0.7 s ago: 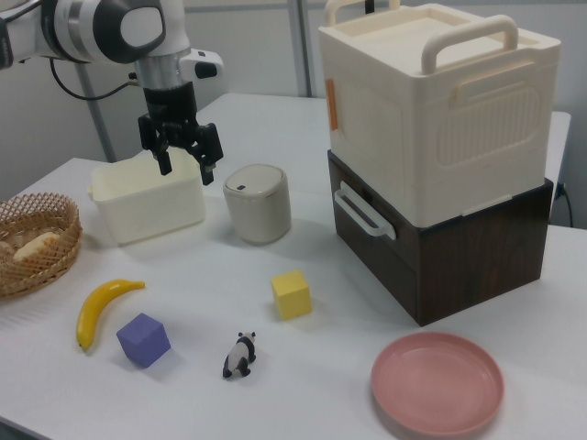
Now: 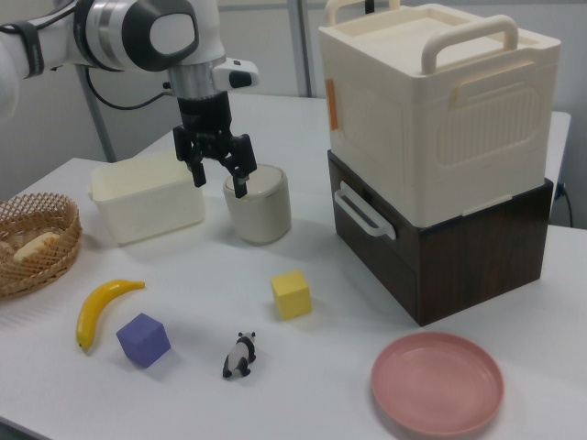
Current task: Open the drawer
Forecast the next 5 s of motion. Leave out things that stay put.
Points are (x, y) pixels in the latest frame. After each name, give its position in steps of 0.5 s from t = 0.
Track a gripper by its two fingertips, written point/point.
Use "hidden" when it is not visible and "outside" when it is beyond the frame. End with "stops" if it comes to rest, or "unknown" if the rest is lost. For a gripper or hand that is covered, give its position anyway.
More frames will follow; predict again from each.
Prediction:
dark wooden drawer with white handle: (413, 196) (413, 196) (413, 196) (413, 196) (413, 196) (413, 196) (413, 196) (413, 196) (412, 197) (404, 200) (380, 211)
gripper: (242, 196)/(204, 187) (241, 196)/(204, 187) (236, 197)/(198, 188) (243, 190)/(197, 191) (257, 163)/(209, 178) (305, 158)/(267, 182) (353, 187)/(324, 211) (353, 203)/(337, 219) (355, 210)/(339, 224) (354, 212)/(349, 216) (324, 221)/(318, 226)

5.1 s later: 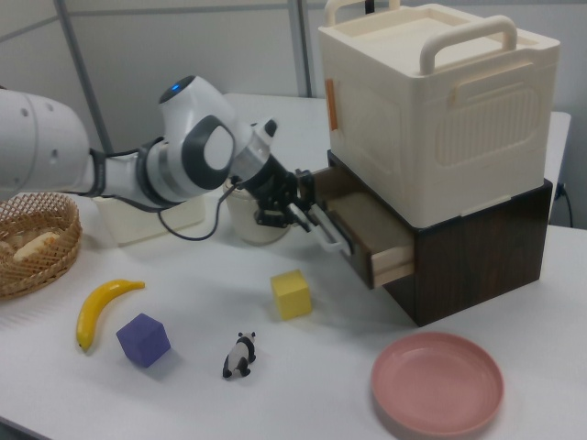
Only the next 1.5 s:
dark wooden drawer with white handle: (376, 213) (359, 220) (349, 225) (349, 225)
gripper: (316, 224)/(310, 229) (287, 235)/(282, 239) (286, 223)/(257, 242) (264, 194)/(224, 210)

